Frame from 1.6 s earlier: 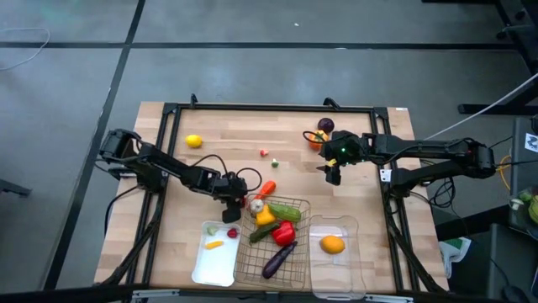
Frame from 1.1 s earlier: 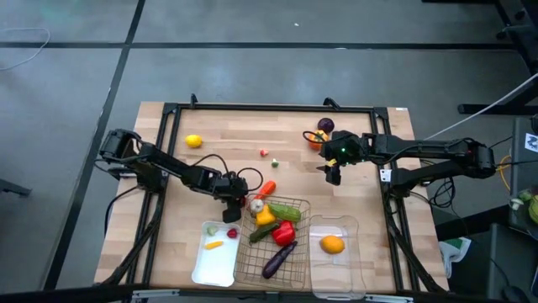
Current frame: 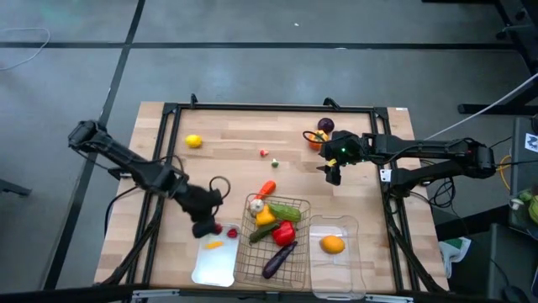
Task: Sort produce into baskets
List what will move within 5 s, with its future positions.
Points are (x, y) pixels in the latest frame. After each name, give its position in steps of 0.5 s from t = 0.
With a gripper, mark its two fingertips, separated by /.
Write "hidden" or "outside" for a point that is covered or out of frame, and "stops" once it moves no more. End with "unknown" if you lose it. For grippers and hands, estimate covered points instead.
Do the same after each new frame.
robot's left gripper: (217, 229)/(218, 234) (214, 234)/(215, 239) (215, 235)/(217, 240) (214, 233)/(217, 241) (215, 233)/(218, 242) (225, 227)/(229, 235) (247, 197)/(251, 204) (276, 142)/(279, 148) (289, 109)/(292, 114) (269, 119)/(275, 124) (268, 139)/(273, 144)

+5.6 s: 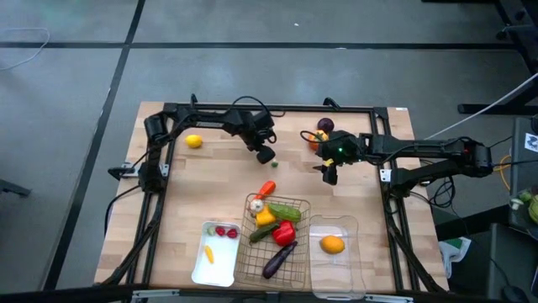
robot's left gripper: (262, 152)/(268, 159) (259, 155)/(265, 162) (258, 153)/(263, 160) (258, 153)/(263, 160) (259, 155)/(261, 159) (256, 154)/(259, 157) (237, 162)/(240, 166) (216, 203)/(219, 207) (215, 236)/(216, 242) (214, 242)/(216, 248) (216, 237)/(218, 243)

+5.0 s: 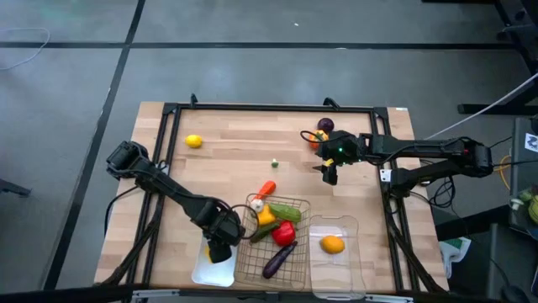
robot's left gripper: (216, 237)/(218, 243) (217, 236)/(220, 247) (227, 233)/(230, 243) (263, 174)/(267, 181) (283, 141)/(289, 146) (274, 155)/(281, 158) (273, 161)/(282, 163) (272, 163)/(280, 165) (273, 164)/(280, 166) (275, 164)/(279, 165) (277, 157)/(281, 159)

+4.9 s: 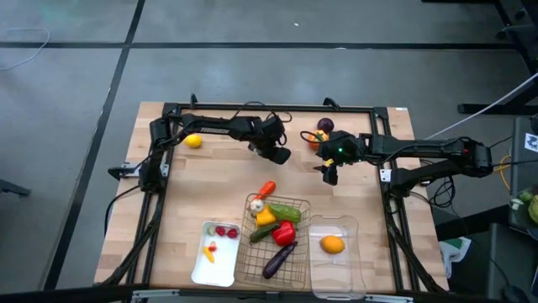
robot's left gripper: (276, 160)/(280, 162) (258, 161)/(261, 165) (220, 208)/(222, 214) (214, 243)/(216, 248) (216, 244)/(218, 249) (216, 237)/(220, 249) stops
robot's right gripper: (314, 167)/(316, 155) (314, 167)/(316, 155) (314, 167)/(316, 155) (314, 167)/(316, 155) (313, 163)/(317, 151) (312, 147)/(318, 134) (312, 150)/(316, 137) (311, 153)/(315, 140) (313, 145)/(323, 126) (319, 128)/(331, 113) (324, 115)/(339, 106)

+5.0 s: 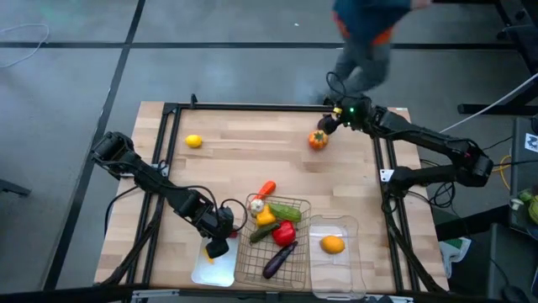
robot's right gripper: (324, 115)/(339, 106) (316, 121)/(330, 113) (312, 133)/(325, 125) (313, 137)/(324, 128) (314, 141)/(323, 128) (315, 142)/(324, 130) (315, 142)/(324, 130) (315, 145)/(325, 133) (312, 146)/(322, 134) (311, 146)/(321, 134) (310, 152)/(317, 141)

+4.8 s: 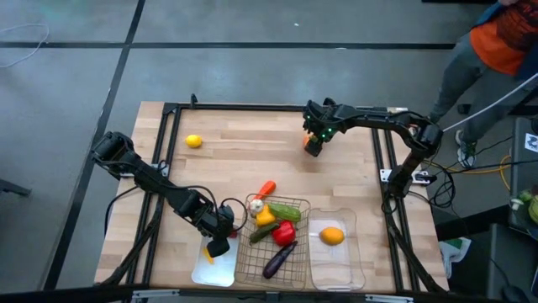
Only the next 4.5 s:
orange-red tomato: (313, 141) (308, 149) (310, 156) (312, 164) (315, 178) (322, 202) (328, 232) (328, 246) (326, 251) (326, 252)
robot's right gripper: (312, 149)/(319, 139) (308, 156)/(315, 145) (311, 162)/(316, 149) (312, 171)/(316, 157) (318, 182)/(322, 168) (328, 213)/(329, 198) (335, 241)/(334, 223) (334, 255)/(332, 237) (332, 257)/(330, 239) (332, 259)/(329, 241)

